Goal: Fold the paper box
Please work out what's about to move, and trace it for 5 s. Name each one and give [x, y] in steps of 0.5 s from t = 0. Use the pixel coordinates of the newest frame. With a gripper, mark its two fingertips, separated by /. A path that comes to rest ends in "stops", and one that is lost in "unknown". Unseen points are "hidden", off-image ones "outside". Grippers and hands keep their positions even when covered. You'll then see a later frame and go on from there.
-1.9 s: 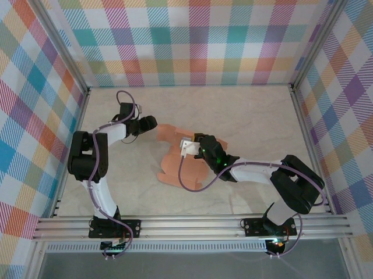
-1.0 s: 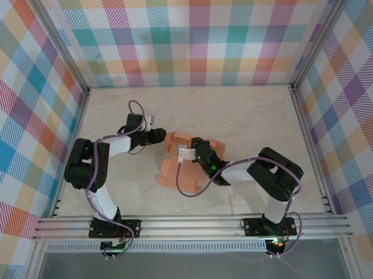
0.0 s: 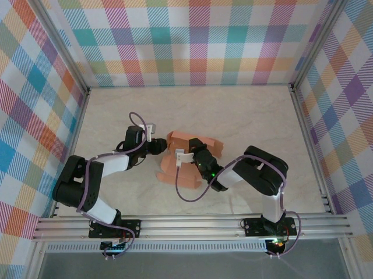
salmon-pink paper box: [188, 158] [188, 158] [189, 159] [189, 159] [189, 158] [190, 156] [191, 155] [194, 153] [196, 157] [199, 161] [201, 164]
robot's left gripper: [160, 143]/[166, 143] [163, 144]/[169, 145] [168, 146]/[173, 148] [172, 146]/[176, 147] [174, 144]/[176, 145] [174, 144]/[177, 144] [176, 143]/[176, 143] [179, 142]/[179, 142] [182, 141]/[182, 141] [191, 147]/[191, 147] [192, 147]/[192, 147]
robot's right gripper: [191, 138]/[191, 138] [190, 139]/[190, 139] [191, 140]/[191, 140] [190, 141]/[190, 141] [191, 141]/[191, 141] [191, 141]/[191, 141] [191, 141]/[191, 140] [185, 157]/[190, 143] [204, 138]/[216, 130] [199, 128]/[208, 130] [194, 136]/[200, 140]

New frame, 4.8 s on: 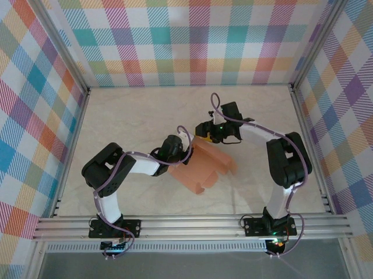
salmon-pink paper box: [201, 164] [201, 163] [202, 163] [201, 163] [199, 163] [197, 163] [196, 163] [195, 163] [195, 162] [193, 160] [191, 159]
robot's left gripper: [192, 147]/[192, 147] [191, 147]/[193, 148] [192, 147]/[192, 147] [192, 146]/[192, 146] [191, 146]/[192, 146] [189, 145]/[192, 147] [188, 144]/[192, 146] [189, 140]/[191, 141] [190, 141]/[191, 142] [189, 141]/[189, 141] [187, 139]/[187, 139]
robot's right gripper: [194, 134]/[202, 138] [194, 136]/[199, 139] [194, 136]/[198, 139] [195, 135]/[198, 138] [196, 134]/[199, 139] [195, 136]/[200, 141] [196, 135]/[202, 141] [195, 137]/[200, 143] [194, 137]/[199, 143] [193, 136]/[196, 141] [189, 134]/[193, 139]

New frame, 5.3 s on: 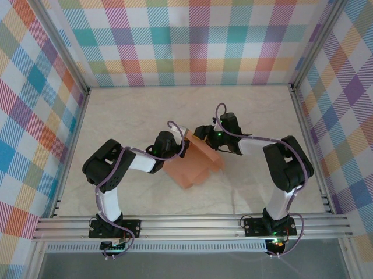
salmon-pink paper box: [194, 159] [192, 162] [192, 162] [194, 160] [195, 157] [195, 146] [195, 134] stops
robot's left gripper: [188, 139]/[188, 140] [186, 140]/[190, 142] [184, 144]/[187, 146] [186, 145]/[186, 145] [185, 143]/[185, 143] [185, 137]/[185, 137] [187, 129]/[187, 128] [187, 129]/[187, 129] [187, 129]/[187, 129] stops
robot's right gripper: [193, 135]/[198, 141] [192, 139]/[197, 144] [192, 139]/[199, 145] [192, 138]/[199, 144] [204, 126]/[212, 133] [242, 125]/[249, 134] [225, 133]/[229, 138] [211, 125]/[213, 128] [210, 127]/[210, 128] [211, 129]/[211, 129] [210, 127]/[213, 132]

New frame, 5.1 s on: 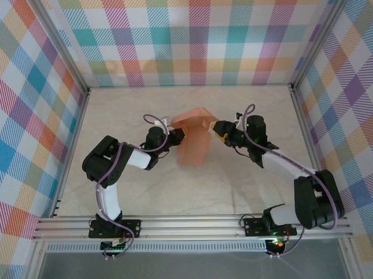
robot's left gripper: [184, 130]/[184, 130] [177, 132]/[178, 132] [174, 129]/[174, 129] [174, 130]/[174, 130] [174, 131]/[174, 131] [173, 132]/[174, 131] [175, 133]/[175, 133] [185, 129]/[185, 129] [187, 130]/[187, 130] [187, 132]/[187, 132] [186, 134]/[186, 134]
robot's right gripper: [211, 127]/[216, 133] [205, 112]/[216, 116] [183, 112]/[194, 113] [186, 114]/[191, 114] [187, 113]/[188, 113] [185, 114]/[188, 115] [194, 111]/[206, 109] [213, 113]/[220, 113] [201, 126]/[207, 123] [202, 122]/[208, 118] [206, 118]/[209, 116]

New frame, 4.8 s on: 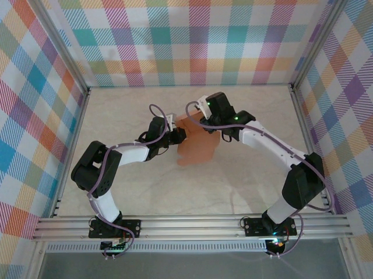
salmon-pink paper box: [198, 137] [199, 136] [198, 137] [199, 137] [199, 137] [196, 138] [193, 137] [184, 144] [171, 158] stops
robot's left gripper: [186, 133]/[186, 133] [185, 134]/[185, 134] [185, 134]/[185, 134] [185, 134]/[185, 134] [185, 135]/[185, 135] [185, 135]/[185, 135] [185, 133]/[185, 133] [171, 134]/[171, 134] [158, 153]/[158, 153] [158, 149]/[163, 151] [151, 124]/[168, 130]
robot's right gripper: [204, 120]/[208, 117] [209, 116]/[210, 116] [209, 117]/[211, 115] [209, 118]/[211, 116] [210, 115]/[210, 115] [203, 121]/[210, 115] [194, 128]/[208, 118] [212, 126]/[227, 122] [214, 132]/[229, 128] [218, 134]/[232, 130] [211, 135]/[225, 131]

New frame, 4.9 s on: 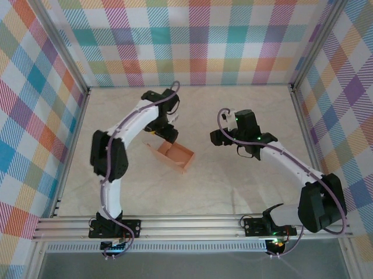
salmon-pink paper box: [173, 156] [173, 156] [173, 156] [177, 154] [187, 151] [197, 147] [199, 146] [197, 147] [196, 146] [199, 145] [200, 144]
robot's left gripper: [154, 134]/[169, 141] [114, 134]/[137, 128] [119, 176]/[133, 163] [145, 160]/[159, 150] [178, 139]/[193, 133] [158, 143]/[174, 134] [150, 177]/[166, 169] [168, 172]/[182, 166] [179, 167]/[188, 164] [182, 165]/[189, 163] [184, 164]/[190, 161]
robot's right gripper: [213, 134]/[227, 130] [207, 136]/[220, 132] [204, 138]/[217, 134] [207, 136]/[221, 133] [225, 136]/[240, 135] [218, 146]/[225, 144] [216, 145]/[217, 145] [213, 148]/[214, 148] [210, 148]/[211, 147] [211, 147]/[212, 146] [217, 143]/[222, 141]

